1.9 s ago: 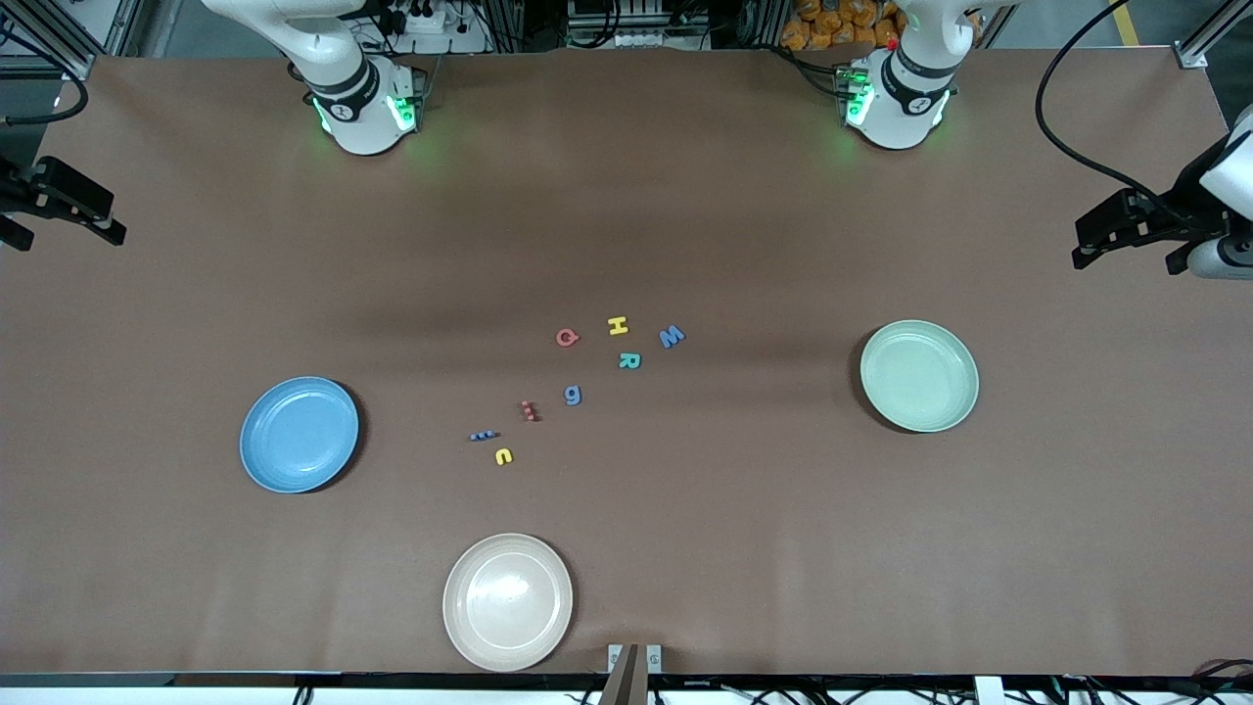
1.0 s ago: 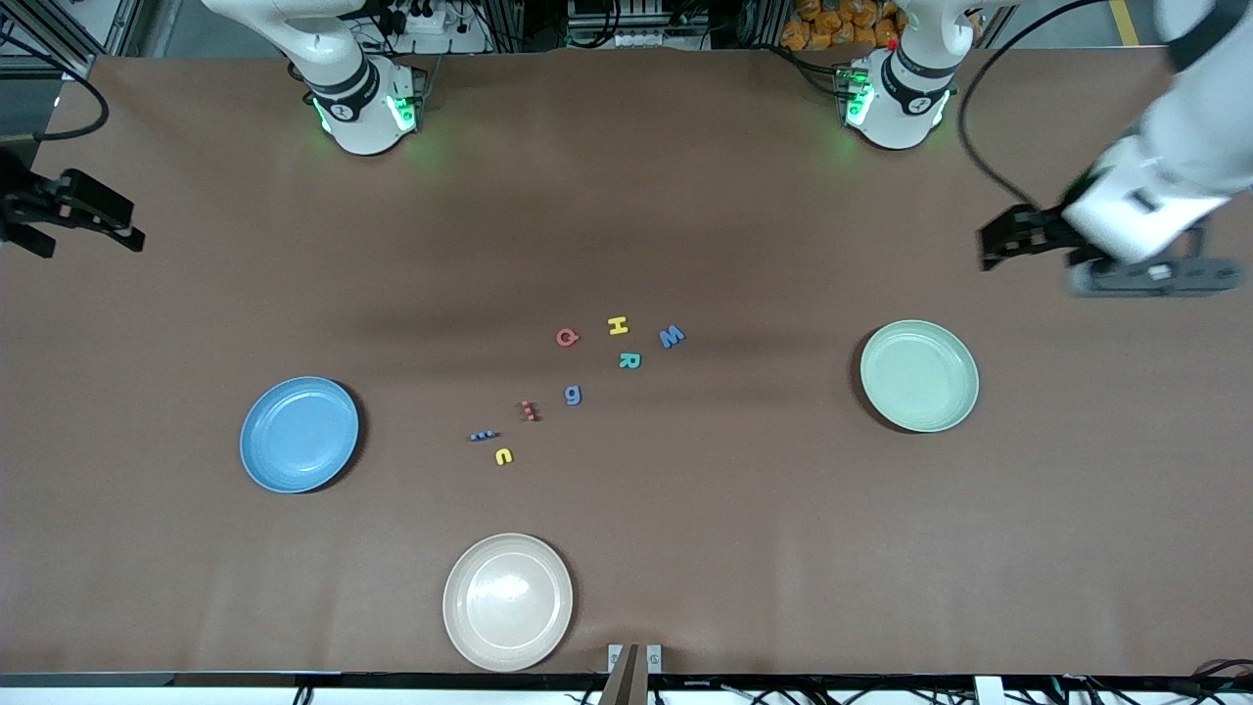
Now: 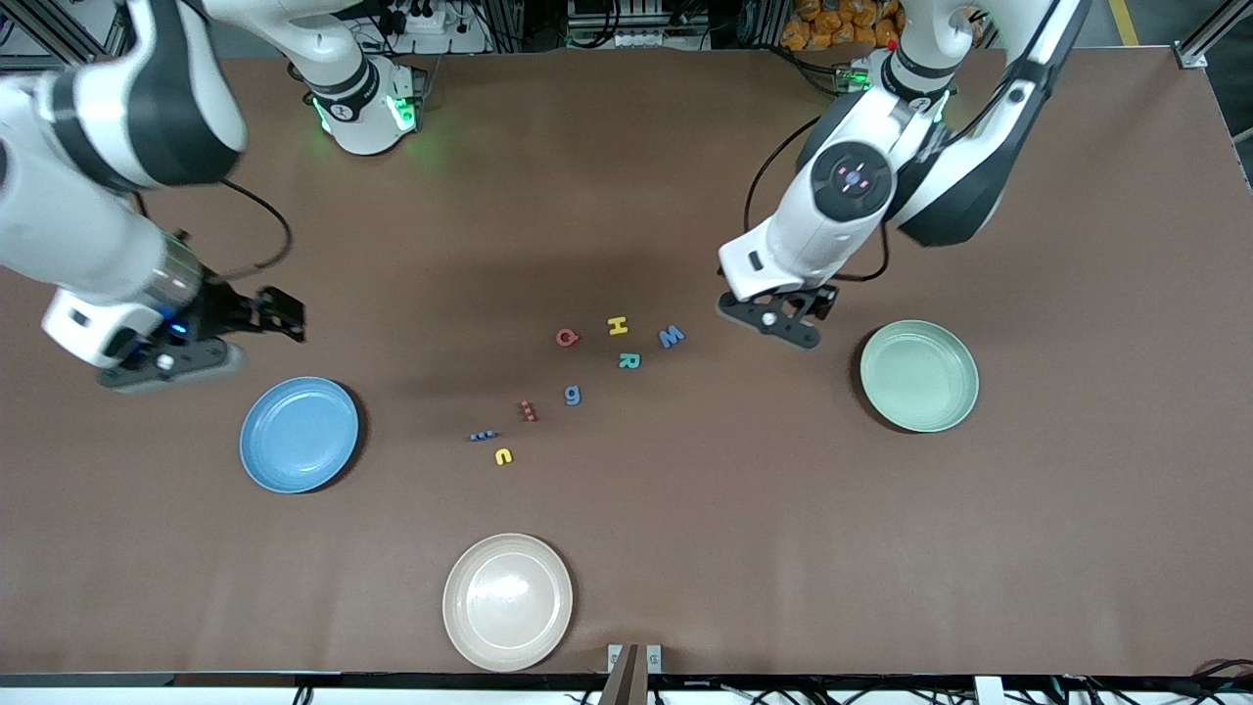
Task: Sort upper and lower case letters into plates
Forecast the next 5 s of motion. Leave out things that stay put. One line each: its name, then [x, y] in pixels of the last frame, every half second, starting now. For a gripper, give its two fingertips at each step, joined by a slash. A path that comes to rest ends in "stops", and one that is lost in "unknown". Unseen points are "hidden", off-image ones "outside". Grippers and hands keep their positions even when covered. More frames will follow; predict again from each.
robot's left gripper: [735, 289]/[793, 313] [695, 306]/[744, 335] [667, 310]/[710, 339] [660, 313]/[701, 338] [658, 319]/[693, 342] [658, 322]/[691, 344] [659, 325]/[686, 343] [665, 332]/[680, 341] [711, 353]/[729, 360] [810, 351]/[832, 354] [885, 352]/[908, 352]
robot's right gripper: [231, 352]/[300, 336] [369, 399]/[429, 375] [422, 428]/[470, 393] [442, 446]/[476, 401] [457, 453]/[484, 406] [467, 467]/[486, 419] [475, 474]/[493, 425] [475, 473]/[492, 424] [475, 469]/[490, 426] [483, 455]/[486, 446] [477, 446]/[479, 441]

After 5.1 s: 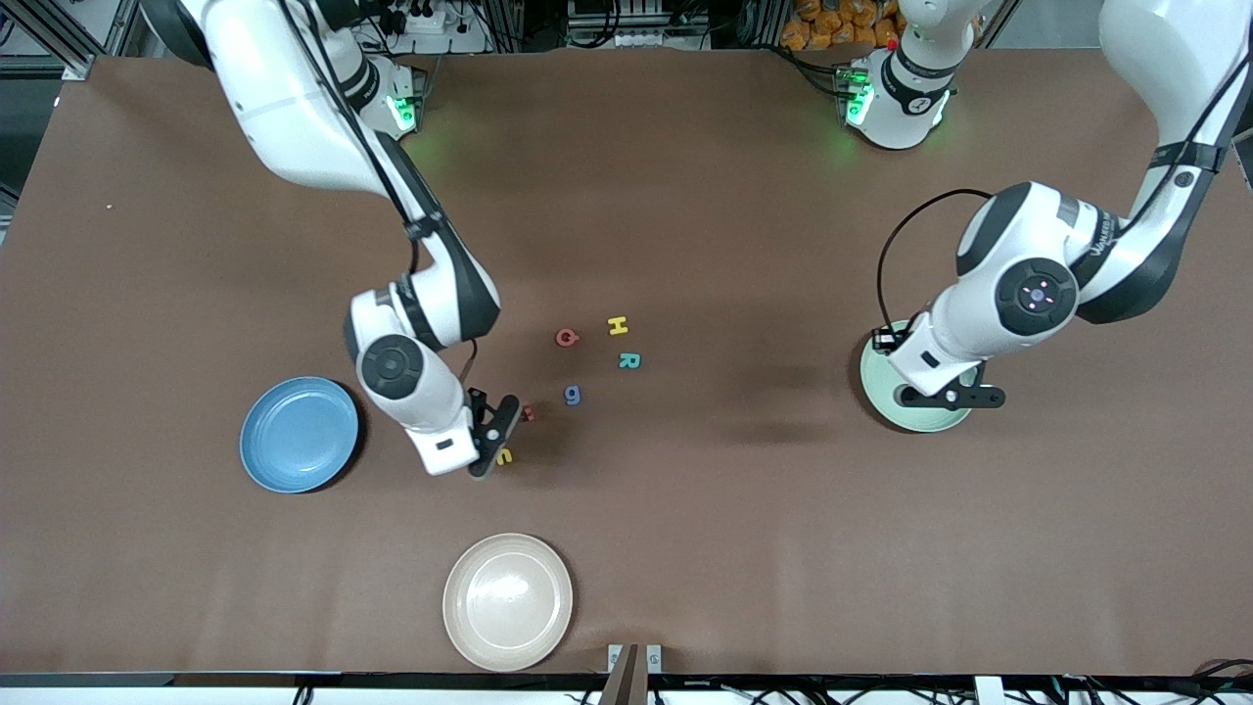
robot's left gripper: [889, 351]/[911, 351] [919, 355]/[939, 353] [915, 355]/[934, 353] [908, 358]/[947, 353] [881, 358]/[935, 353] [815, 342]/[871, 333] [772, 331]/[827, 318] [753, 329]/[807, 314] [738, 329]/[791, 313] [701, 323]/[751, 304] [667, 318]/[716, 299]
robot's right gripper: [472, 445]/[475, 440] [368, 455]/[372, 450] [290, 443]/[295, 439] [255, 445]/[280, 428] [301, 455]/[347, 420] [407, 446]/[450, 410] [471, 430]/[517, 401] [498, 426]/[543, 400] [504, 426]/[544, 404] [537, 413]/[545, 409] [526, 421]/[531, 418]

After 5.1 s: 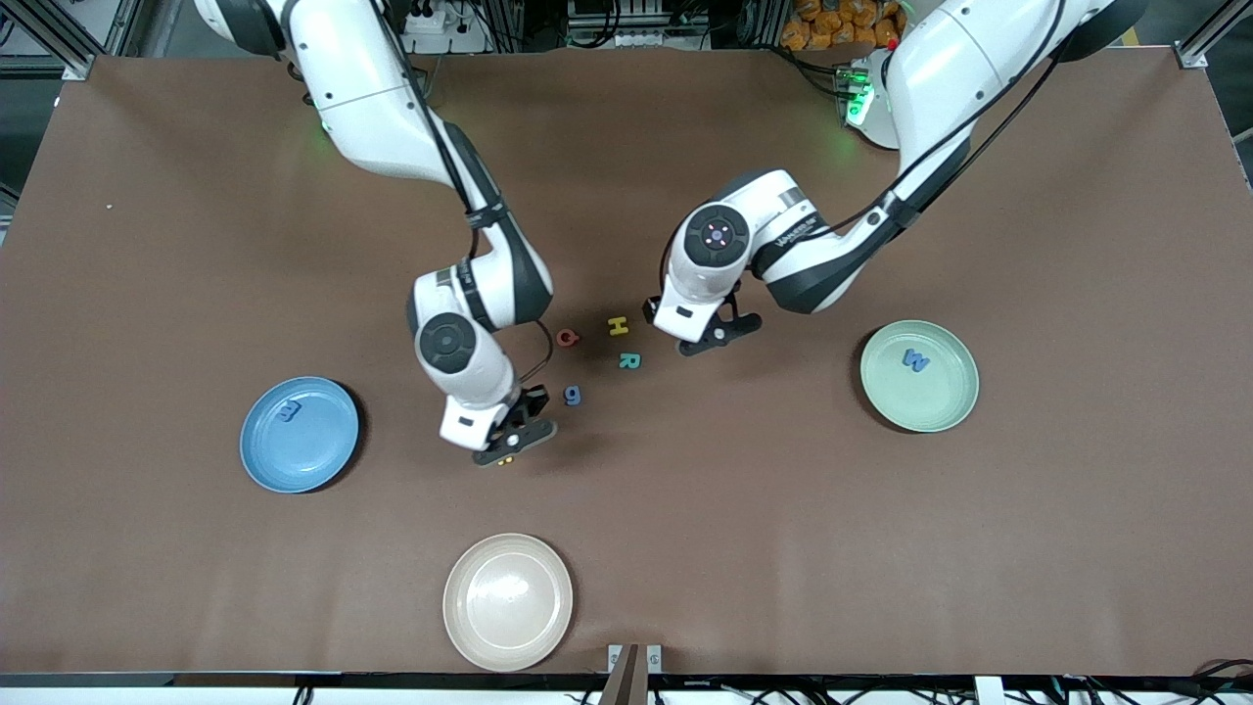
robot's left gripper: [663, 317]/[712, 298] [624, 316]/[672, 301] [597, 323]/[644, 311] [596, 326]/[643, 316] [601, 327]/[636, 321] [617, 345]/[635, 341] [693, 363]/[713, 356] [785, 360]/[805, 353] [854, 368]/[875, 362] [897, 367]/[918, 362] [908, 367]/[928, 362]
robot's right gripper: [521, 424]/[526, 422] [447, 452]/[453, 450] [352, 454]/[358, 453] [305, 442]/[318, 439] [306, 460]/[357, 443] [386, 469]/[437, 446] [458, 468]/[508, 451] [474, 465]/[524, 451] [478, 463]/[524, 449] [493, 463]/[508, 458] [486, 468]/[500, 463]

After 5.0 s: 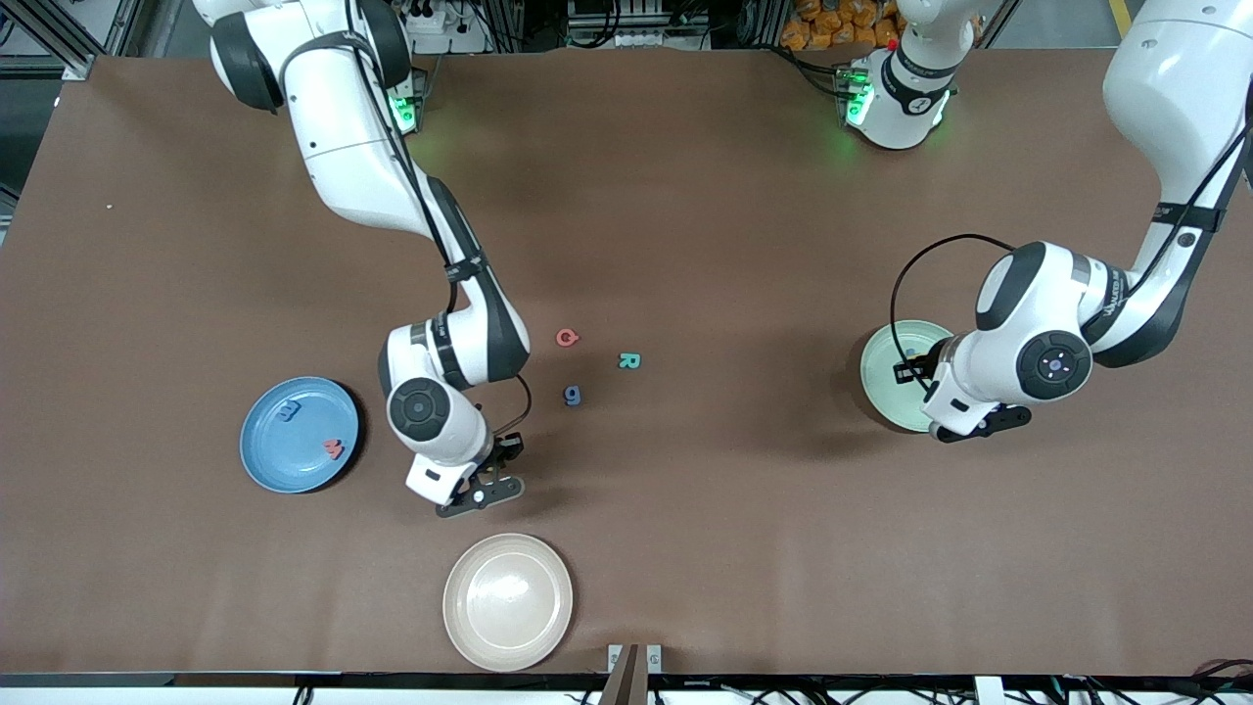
robot's left gripper: [908, 367]/[928, 362] [905, 368]/[923, 363] [903, 372]/[927, 364] [877, 376]/[927, 362] [772, 355]/[826, 340] [694, 331]/[749, 325] [638, 335]/[690, 337] [611, 348]/[661, 352] [611, 352]/[659, 358] [613, 355]/[656, 360] [609, 358]/[650, 364]
robot's right gripper: [487, 467]/[501, 462] [430, 483]/[445, 480] [355, 480]/[371, 476] [304, 445]/[318, 440] [279, 433]/[313, 419] [276, 442]/[324, 419] [272, 443]/[321, 420] [264, 448]/[313, 425] stops

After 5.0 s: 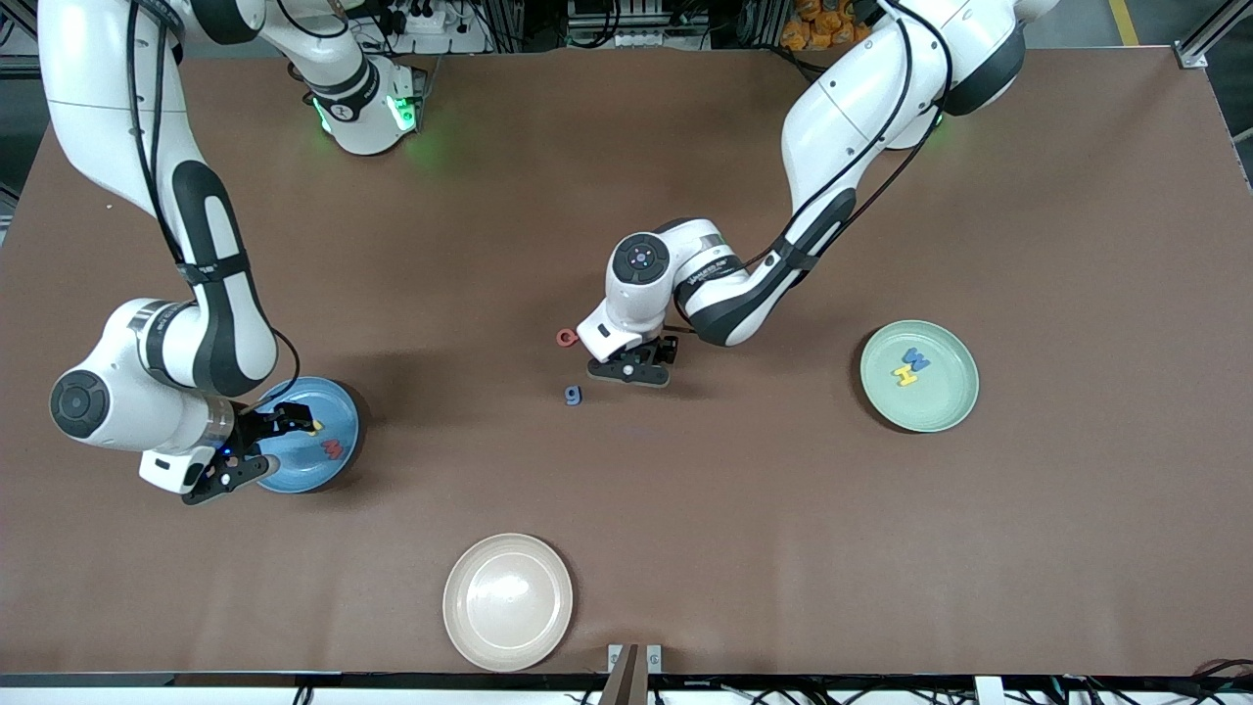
robot's left gripper: [609, 358]/[650, 363] [617, 363]/[638, 366] [633, 371]/[654, 373] [710, 378]/[733, 376] [793, 375]/[816, 371] [879, 381]/[902, 377] [888, 378]/[909, 375] [878, 379]/[917, 373] [864, 380]/[916, 373] [808, 368]/[861, 358] [719, 346]/[769, 327]
robot's right gripper: [260, 449]/[309, 427] [260, 449]/[309, 426] [283, 453]/[331, 427] [370, 449]/[418, 421] [472, 411]/[522, 391] [521, 394]/[571, 385] [540, 386]/[590, 381] [549, 392]/[598, 387] [567, 395]/[583, 394] [546, 418]/[560, 416] [443, 448]/[458, 446]

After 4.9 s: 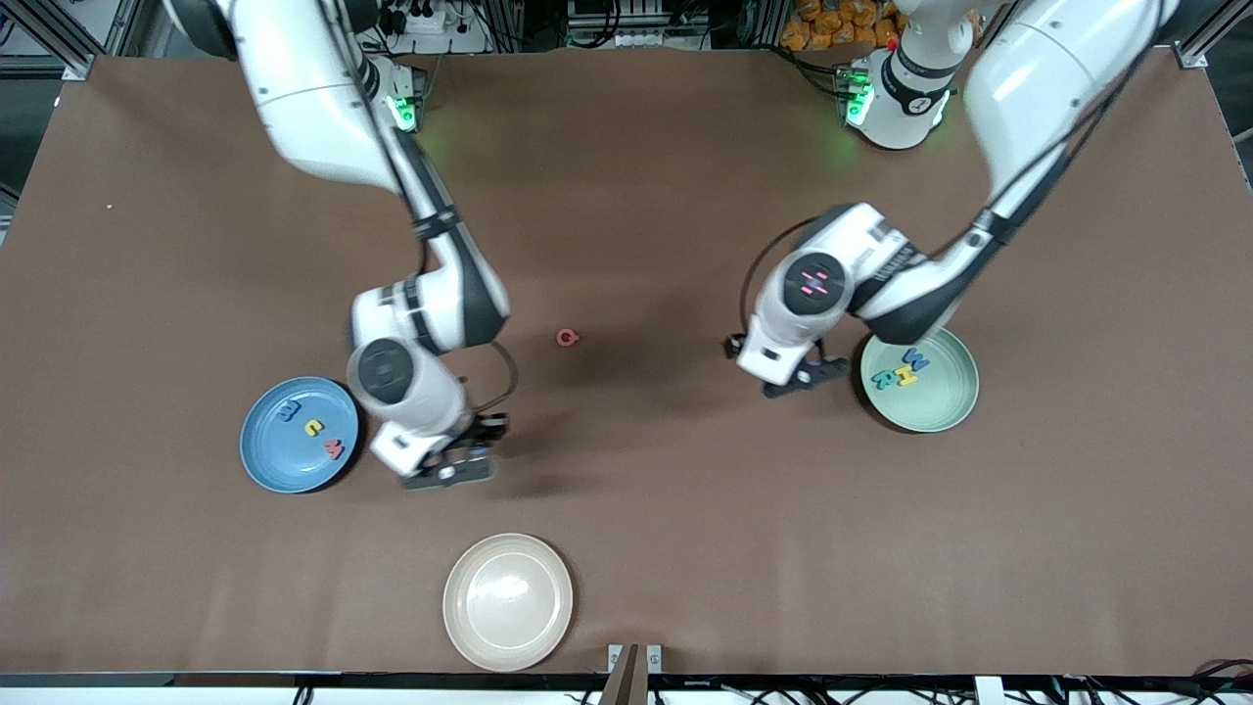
robot's left gripper: [744, 353]/[795, 336] [662, 339]/[708, 313] [605, 349]/[642, 316] [560, 352]/[596, 320] [552, 355]/[587, 324] [551, 355]/[585, 324] [553, 355]/[582, 329] [558, 351]/[574, 337] [559, 351]/[573, 338] [582, 375]/[598, 363] [684, 369]/[705, 359]
robot's right gripper: [476, 443]/[491, 440] [341, 461]/[357, 458] [274, 458]/[303, 452] [251, 456]/[306, 442] [239, 405]/[294, 389] [201, 382]/[259, 367] [159, 361]/[222, 353] [122, 320]/[193, 314] [95, 305]/[171, 298] [63, 291]/[144, 289] [60, 288]/[142, 286]

